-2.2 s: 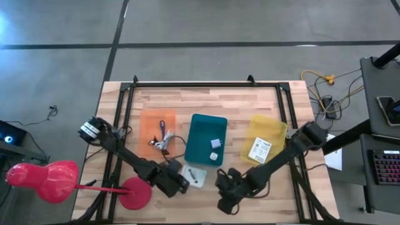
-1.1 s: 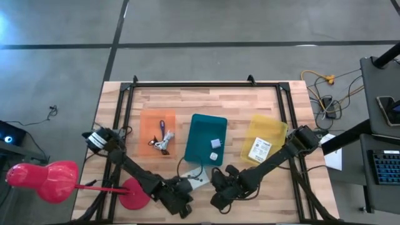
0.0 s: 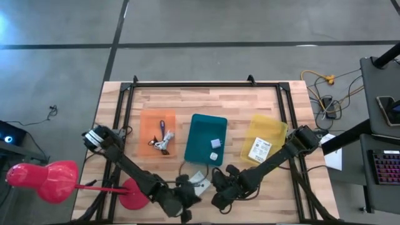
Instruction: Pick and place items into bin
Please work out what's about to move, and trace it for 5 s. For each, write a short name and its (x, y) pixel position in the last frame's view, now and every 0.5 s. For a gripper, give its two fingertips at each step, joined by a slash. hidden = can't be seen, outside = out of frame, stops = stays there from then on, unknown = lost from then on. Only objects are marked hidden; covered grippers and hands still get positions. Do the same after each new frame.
robot's left gripper: (201, 202)/(201, 202) (185, 181)/(185, 181) (185, 182)/(185, 182) (185, 184)/(185, 184) (186, 185)/(186, 185) (189, 188)/(189, 188) (189, 188)/(189, 188) (190, 188)/(190, 188) (191, 188)/(191, 188) (193, 188)/(193, 188) (195, 189)/(195, 189)
robot's right gripper: (217, 187)/(217, 187) (215, 194)/(215, 194) (212, 197)/(212, 195) (204, 190)/(204, 184) (209, 193)/(206, 187) (208, 187)/(205, 181) (195, 184)/(193, 178) (196, 185)/(194, 178) (199, 189)/(194, 185) (195, 191)/(190, 188) (197, 186)/(193, 183)

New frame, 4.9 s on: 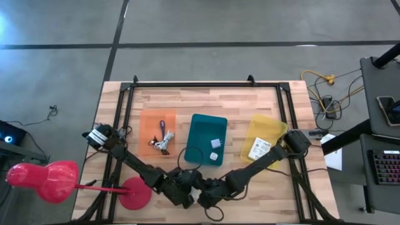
white flat product box: (196, 191) (199, 192) hidden hidden hidden (221, 205) (221, 206) (221, 206) (215, 204) (211, 202) (210, 199)
robot's left gripper: (195, 189)/(195, 189) (198, 188)/(198, 188) (201, 185)/(201, 185) (204, 184)/(204, 184) (205, 184)/(205, 184) (206, 184)/(206, 184) (203, 189)/(203, 189) (203, 192)/(203, 192) (197, 202)/(197, 202) (197, 206)/(197, 206) (197, 201)/(197, 201)
robot's right gripper: (196, 187)/(191, 184) (201, 186)/(196, 182) (203, 185)/(199, 181) (206, 186)/(201, 181) (207, 188)/(202, 182) (214, 192)/(210, 186) (230, 199)/(226, 193) (239, 213)/(236, 207) (234, 219)/(233, 214) (225, 211)/(225, 207) (226, 210)/(225, 206)

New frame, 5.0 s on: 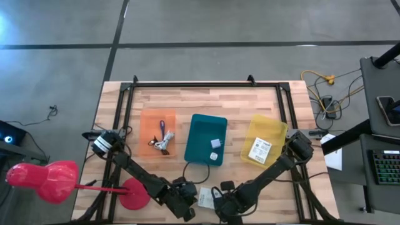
robot's right gripper: (226, 210)/(225, 206) (226, 210)/(225, 205) (224, 210)/(223, 204) (221, 205)/(220, 199) (214, 203)/(214, 197) (205, 203)/(204, 196) (210, 205)/(209, 198) (211, 206)/(210, 197) (210, 195)/(207, 186) (212, 201)/(206, 196) (213, 208)/(206, 207)

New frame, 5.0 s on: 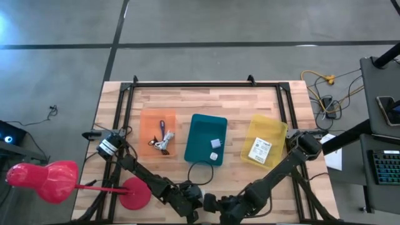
white flat product box: (204, 199) (204, 199) (204, 199) (204, 199) (205, 198) hidden (223, 182) hidden hidden (265, 151) (261, 152)
robot's right gripper: (213, 208)/(206, 207) (211, 208)/(203, 207) (210, 207)/(202, 207) (208, 205)/(202, 204) (208, 200)/(205, 200) (211, 198)/(209, 197) (223, 186)/(223, 186) (250, 164)/(250, 164) (265, 147)/(265, 147) (264, 148)/(264, 148) (260, 143)/(260, 142)

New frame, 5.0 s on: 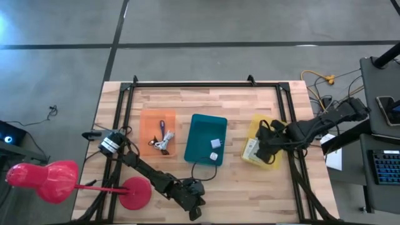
robot's left gripper: (205, 203)/(205, 203) (206, 204)/(206, 204) (210, 171)/(210, 171) (171, 147)/(171, 147) (165, 142)/(165, 142) (159, 140)/(159, 140) (156, 139)/(156, 139) (157, 140)/(157, 140) (158, 140)/(158, 140) (160, 141)/(160, 141) (161, 143)/(161, 143)
robot's right gripper: (260, 143)/(260, 142) (257, 131)/(262, 124) (259, 152)/(262, 146) (263, 129)/(266, 127) (257, 134)/(256, 129) (269, 130)/(267, 125) (262, 135)/(261, 129) (257, 138)/(256, 132) (253, 134)/(252, 129) (251, 132)/(250, 128) (250, 131)/(250, 126)

